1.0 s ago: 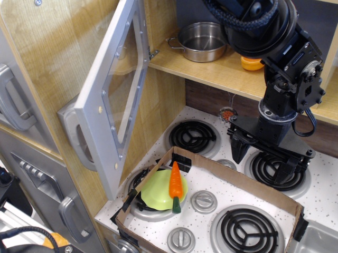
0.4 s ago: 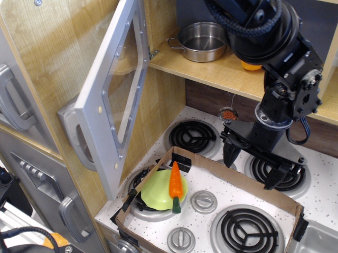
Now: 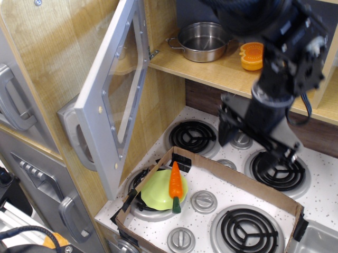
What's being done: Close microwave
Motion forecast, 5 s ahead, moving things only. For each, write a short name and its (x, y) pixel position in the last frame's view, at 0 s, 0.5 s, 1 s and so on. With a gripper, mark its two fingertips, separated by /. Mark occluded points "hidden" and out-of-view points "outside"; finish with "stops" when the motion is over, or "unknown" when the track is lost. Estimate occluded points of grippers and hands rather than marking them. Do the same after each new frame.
grey microwave door: (117, 89) (117, 89) (117, 89) (117, 89) (117, 89) (117, 89) (120, 89) (128, 90) (157, 89) (190, 78) (213, 67)
black robot gripper: (222, 145)/(261, 173) (199, 114)/(221, 125) (176, 84)/(181, 77) (153, 54)/(140, 29) (111, 51)/(98, 21) (81, 52)/(72, 25) (81, 66)/(72, 39) (103, 94)/(92, 66) (144, 97)/(128, 72) (185, 90)/(166, 66) (211, 83)/(192, 59)

